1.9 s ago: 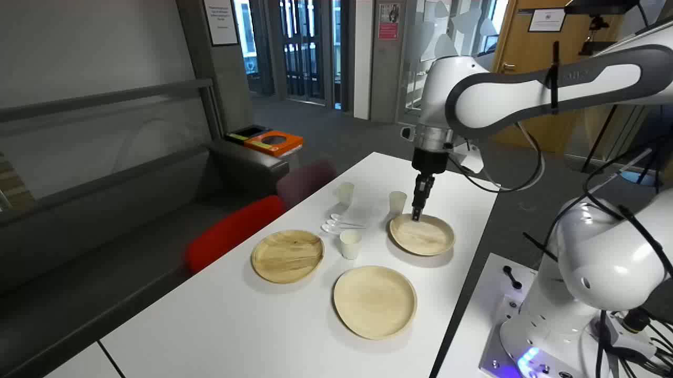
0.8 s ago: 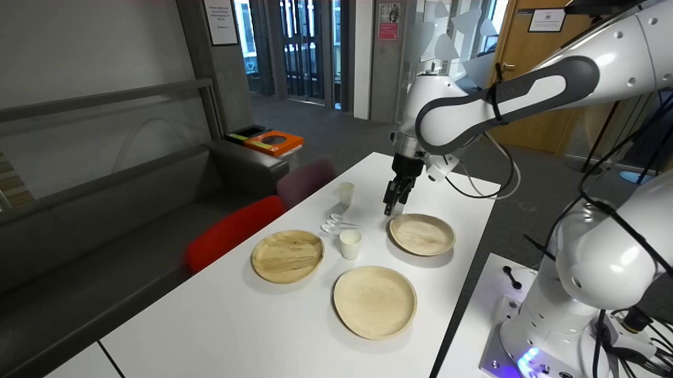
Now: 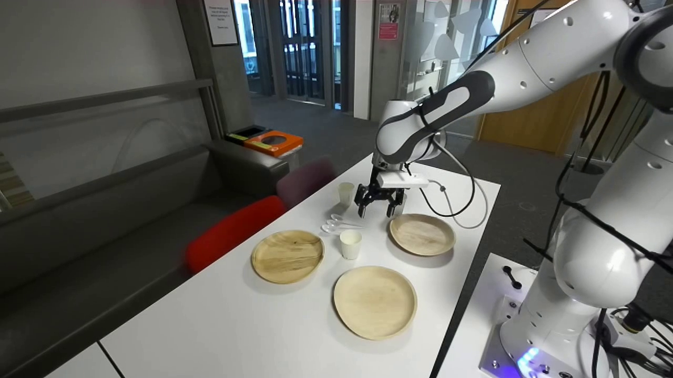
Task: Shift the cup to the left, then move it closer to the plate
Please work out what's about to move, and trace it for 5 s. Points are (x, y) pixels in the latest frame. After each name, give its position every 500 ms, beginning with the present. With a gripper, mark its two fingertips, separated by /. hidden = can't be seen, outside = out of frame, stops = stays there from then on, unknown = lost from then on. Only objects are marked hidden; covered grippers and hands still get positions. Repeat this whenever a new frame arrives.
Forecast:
gripper: (387, 216)/(362, 217) (385, 215)/(359, 212) (385, 218)/(359, 216) (380, 227)/(355, 226) (374, 232)/(350, 231) (373, 236)/(348, 235) (374, 241)/(350, 241) (376, 240)/(352, 240) (379, 239)/(355, 238) (380, 240)/(356, 239) (383, 243)/(359, 243)

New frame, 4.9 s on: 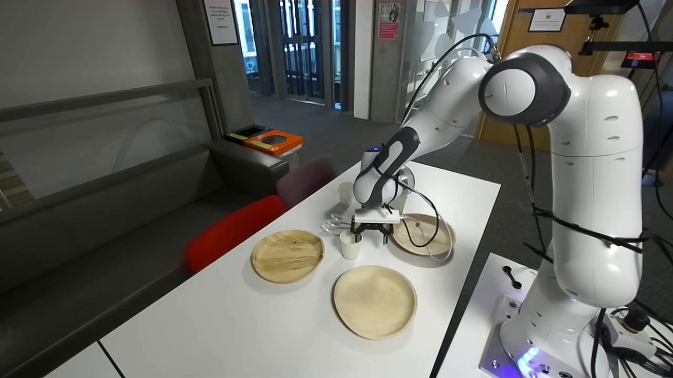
white paper cup: (350, 244) (356, 243) (366, 242) (369, 245) stops
gripper: (383, 243)/(359, 242) (389, 243)/(365, 242) (399, 242)/(375, 241) (401, 249)/(377, 249) (400, 251)/(375, 251) (400, 242)/(375, 242) (395, 220)/(370, 218) (388, 193)/(364, 188) (388, 194)/(364, 190) (372, 171)/(351, 163) (366, 165)/(348, 155)

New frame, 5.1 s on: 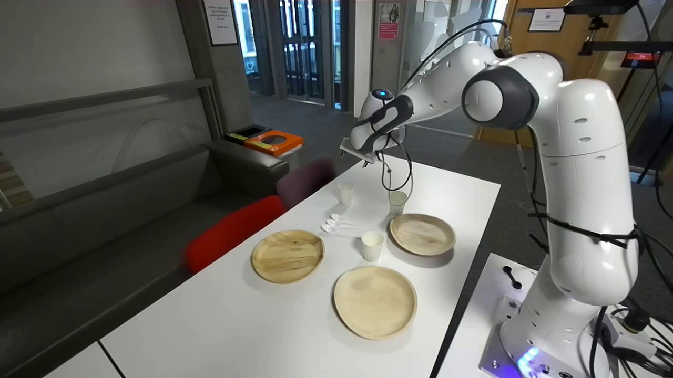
gripper: (363, 166)/(345, 157) (360, 170)/(341, 165) (362, 173)/(343, 169) (361, 171)/(341, 168) (354, 174)/(335, 174) (351, 184)/(333, 186) (352, 185)/(335, 188) (349, 187)/(333, 191) (346, 189)/(333, 192) (340, 191)/(337, 192) (331, 191)/(330, 191)

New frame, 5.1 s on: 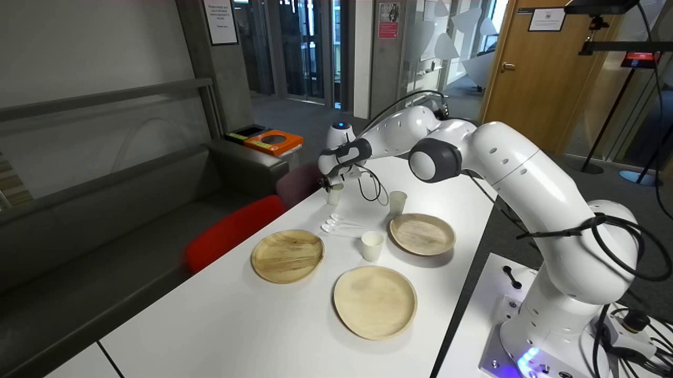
white paper cup: (334, 193) (322, 198) (324, 193) (335, 194) (344, 211) (333, 228) (321, 244) (310, 259) (299, 272) (289, 285) (282, 286)
gripper: (329, 191)/(328, 192) (315, 195)/(314, 196) (316, 191)/(315, 192) (329, 191)/(328, 192) (337, 215)/(337, 216) (322, 247)/(322, 247) (312, 256)/(311, 257) (301, 262)/(300, 263) (288, 284)/(287, 285) (280, 290)/(280, 291) (274, 287)/(273, 288)

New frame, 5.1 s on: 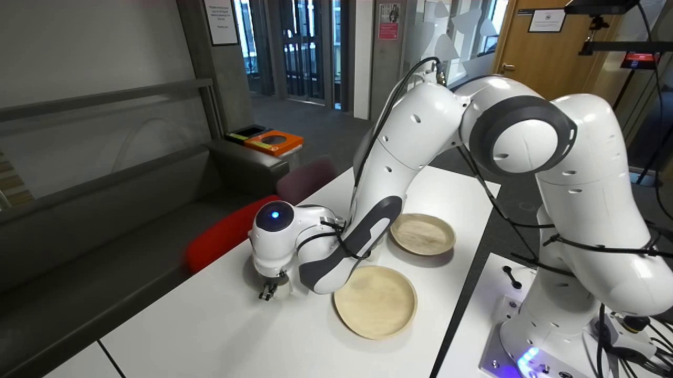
gripper: (272, 289)/(272, 290) (268, 299)/(267, 300) (265, 300)/(264, 302) (267, 292)/(261, 306) (265, 274)/(253, 302) (283, 231)/(265, 253) (335, 197)/(316, 212) (357, 214)/(341, 233) (355, 224)/(341, 244) (355, 227)/(341, 247) (356, 243)/(345, 264)

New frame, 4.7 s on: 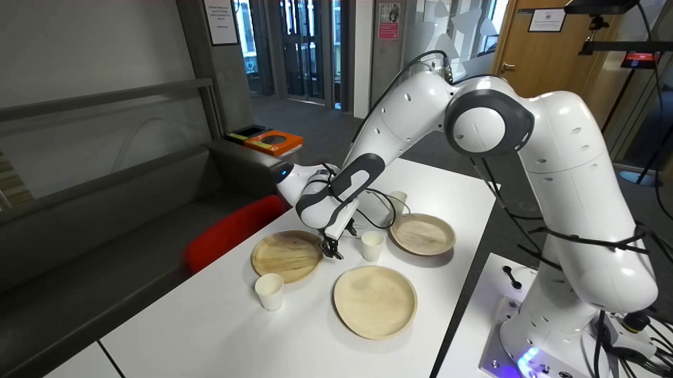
gripper: (354, 235)/(342, 256) (356, 248)/(344, 268) (349, 259)/(333, 277) (342, 261)/(322, 276) (335, 258)/(314, 272) (335, 260)/(314, 274) (337, 266)/(316, 281) (334, 262)/(313, 275) (325, 254)/(306, 267) (331, 259)/(316, 278) (332, 252)/(321, 273)

